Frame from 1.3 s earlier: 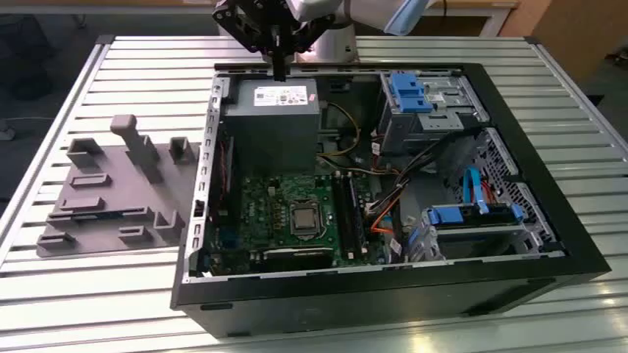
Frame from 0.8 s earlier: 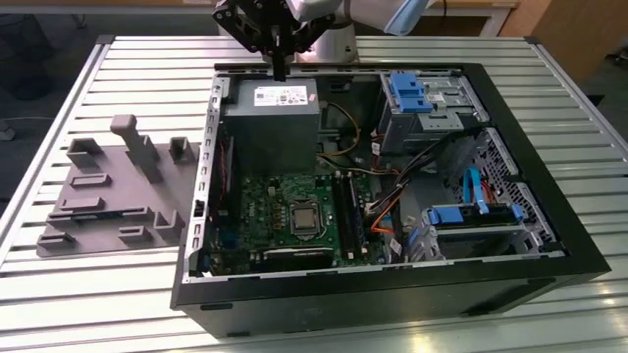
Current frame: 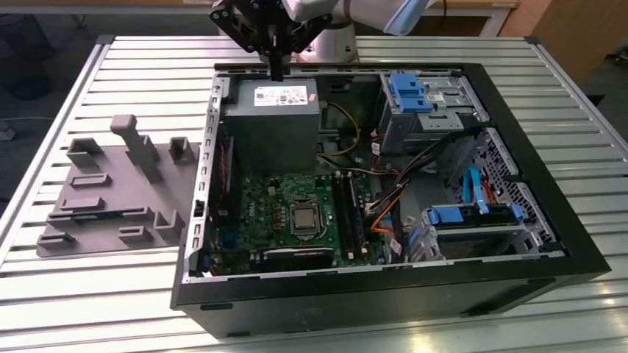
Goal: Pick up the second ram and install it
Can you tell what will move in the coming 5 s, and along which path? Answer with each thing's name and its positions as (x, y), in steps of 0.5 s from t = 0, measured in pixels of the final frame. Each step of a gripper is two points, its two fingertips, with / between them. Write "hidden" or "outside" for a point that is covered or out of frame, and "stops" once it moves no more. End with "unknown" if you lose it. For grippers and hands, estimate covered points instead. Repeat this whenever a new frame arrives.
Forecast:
gripper: (280, 79)/(279, 79) (275, 79)/(275, 79) (272, 79)/(271, 79) (269, 79)/(268, 79) (267, 79)/(267, 79) (267, 79)/(267, 79) (266, 79)/(266, 79) (264, 79)/(264, 79) stops

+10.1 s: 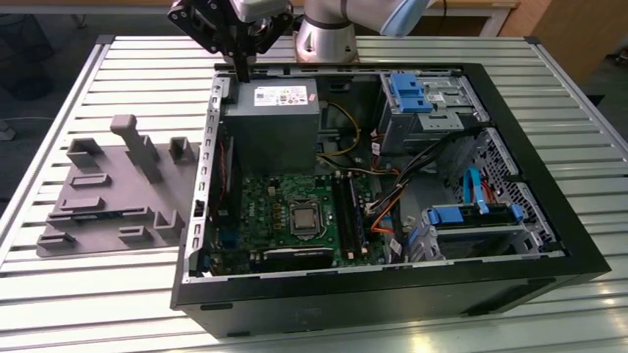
gripper: (248, 80)/(247, 80) (247, 80)/(246, 80) (245, 80)/(245, 80) (244, 80)/(243, 80) (240, 80)/(240, 80) (237, 80)/(237, 80) (234, 80)/(233, 80) (231, 80)/(231, 80) (228, 80)/(228, 80) (226, 80)/(225, 80) (223, 80)/(223, 80)

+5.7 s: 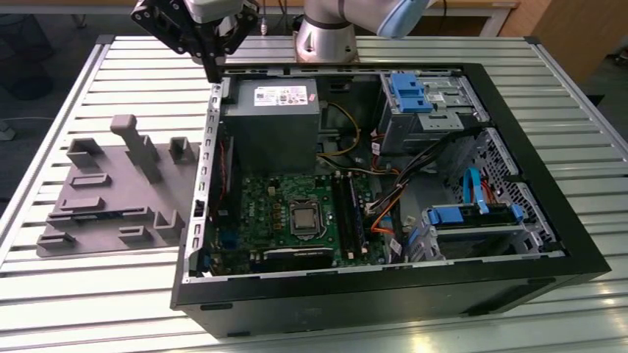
gripper: (219, 81)/(219, 81) (216, 81)/(216, 81) (213, 81)/(212, 81) (209, 81)/(208, 81) (205, 81)/(204, 81) (199, 84)/(199, 84) (193, 87)/(193, 87) (193, 87)/(192, 87) (192, 87)/(192, 87) (190, 87)/(189, 87) (185, 87)/(184, 87)

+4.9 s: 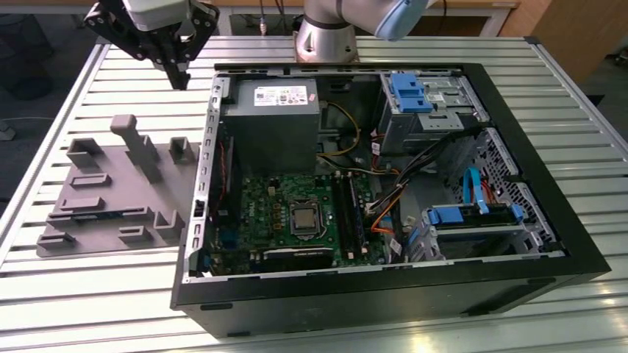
gripper: (186, 87)/(185, 87) (181, 87)/(181, 87) (176, 87)/(176, 87) (172, 87)/(171, 87) (167, 89)/(167, 89) (166, 90)/(165, 90) (166, 90)/(165, 90) (163, 90)/(162, 90) (158, 91)/(158, 91) stops

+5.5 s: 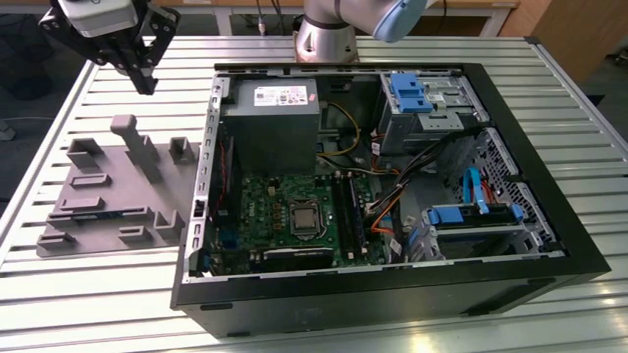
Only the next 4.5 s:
gripper: (153, 92)/(152, 92) (149, 92)/(148, 92) (144, 96)/(143, 96) (134, 102)/(134, 102) (124, 106)/(123, 106) (107, 108)/(106, 108) (89, 108)/(88, 108) (86, 108)/(86, 108) (67, 109)/(67, 109) (51, 110)/(50, 110)

